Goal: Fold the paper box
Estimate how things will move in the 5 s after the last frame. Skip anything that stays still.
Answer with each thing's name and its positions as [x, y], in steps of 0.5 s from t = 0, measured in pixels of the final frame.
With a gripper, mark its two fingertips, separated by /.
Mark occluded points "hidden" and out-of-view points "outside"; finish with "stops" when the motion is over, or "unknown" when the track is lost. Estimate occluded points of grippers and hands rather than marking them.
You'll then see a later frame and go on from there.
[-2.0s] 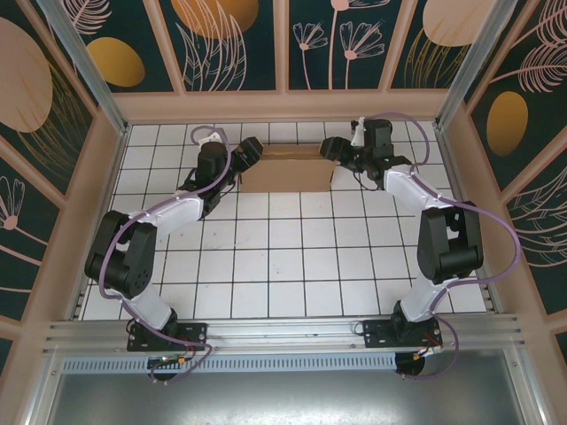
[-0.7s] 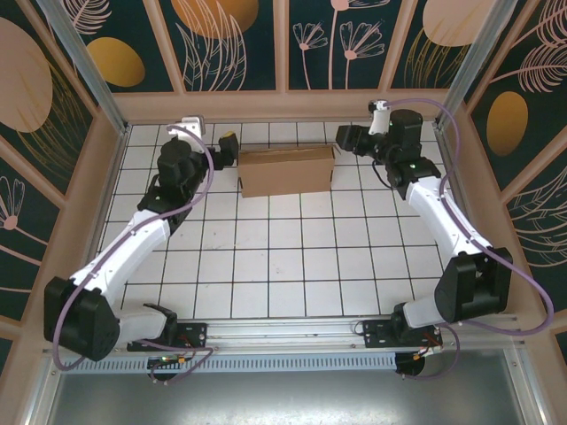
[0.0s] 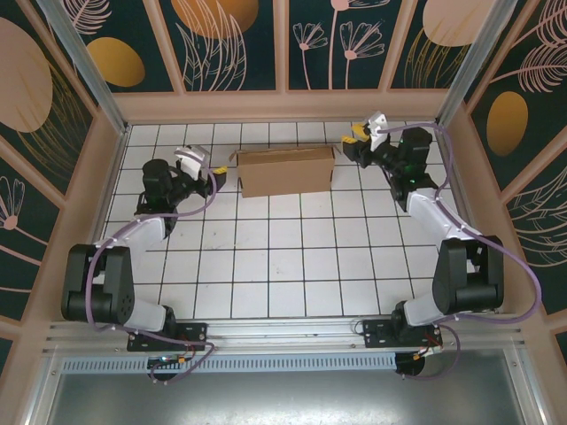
robot's left gripper: [209, 155]/[225, 167] [216, 148]/[226, 159] [228, 149]/[236, 159] [233, 153]/[237, 158] [229, 150]/[236, 157] [226, 148]/[234, 156] [228, 151]/[231, 154] stops
robot's right gripper: [342, 137]/[353, 128] [351, 144]/[360, 136] [350, 147]/[359, 140] [350, 147]/[358, 141] [350, 147]/[357, 141] [348, 148]/[356, 142] [348, 149]/[355, 143] [347, 151]/[355, 144] [336, 157]/[342, 149] [337, 151]/[340, 147] [336, 152]/[340, 147]

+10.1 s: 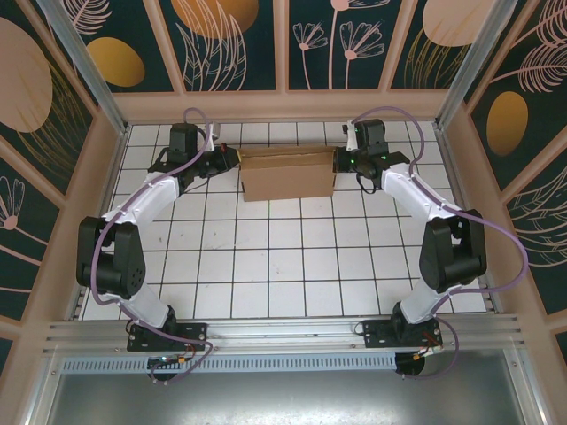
robot's left gripper: [239, 157]/[239, 157] [236, 159]/[236, 159] [238, 158]/[238, 158] [238, 160]/[238, 160] [236, 160]/[236, 160] [234, 162]/[234, 162] [235, 166]/[235, 166] [235, 166]/[235, 166] [233, 166]/[236, 166] [226, 175]/[238, 172] [232, 168]/[239, 166]
robot's right gripper: [336, 158]/[337, 158] [336, 158]/[336, 158] [335, 159]/[336, 159] [336, 159]/[336, 159] [335, 159]/[336, 159] [334, 159]/[334, 159] [331, 161]/[337, 161] [335, 149]/[348, 150] [335, 153]/[343, 156] stops

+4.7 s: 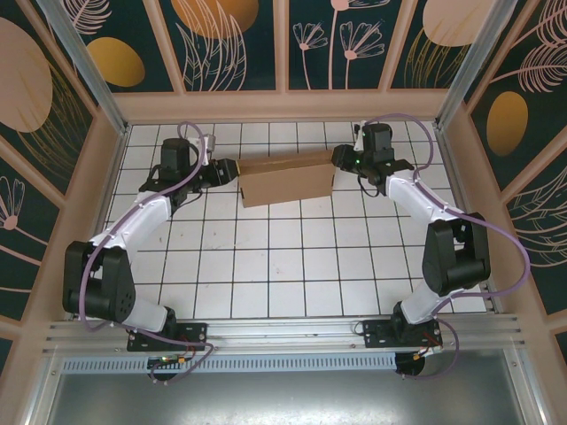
brown cardboard box: [286, 178] [286, 178] [285, 179] [284, 179] [285, 163] [286, 152] [285, 166] [290, 188] [290, 188] [289, 175] [285, 176]
robot's left gripper: [229, 169]/[238, 167] [227, 162]/[236, 159] [230, 175]/[237, 170] [233, 174]/[237, 171] [234, 163]/[236, 161] [237, 140]/[238, 138] [235, 162]/[237, 161] [240, 202]/[248, 198] [247, 185]/[253, 183] [245, 175]/[252, 171] [196, 153]/[221, 143]
robot's right gripper: [335, 155]/[344, 157] [335, 155]/[344, 157] [334, 159]/[343, 162] [333, 162]/[339, 163] [328, 159]/[332, 160] [330, 137]/[334, 138] [327, 169]/[332, 169] [332, 195]/[343, 196] [332, 191]/[337, 193] [327, 172]/[334, 176] [343, 131]/[370, 140]

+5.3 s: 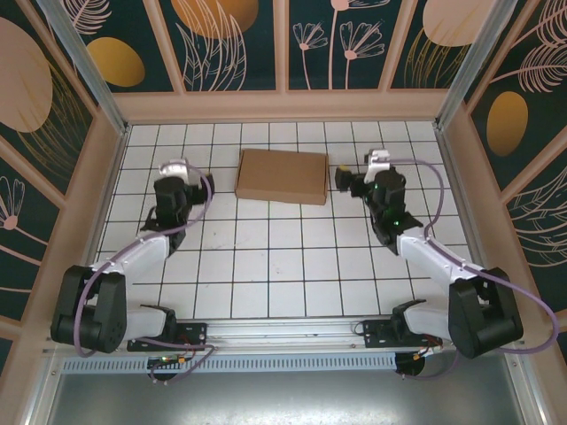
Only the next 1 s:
robot's left gripper: [172, 177]/[204, 174] [150, 203]/[182, 197] [153, 194]/[184, 190]
robot's right gripper: [343, 166]/[375, 164] [387, 199]/[417, 206] [383, 187]/[413, 191]

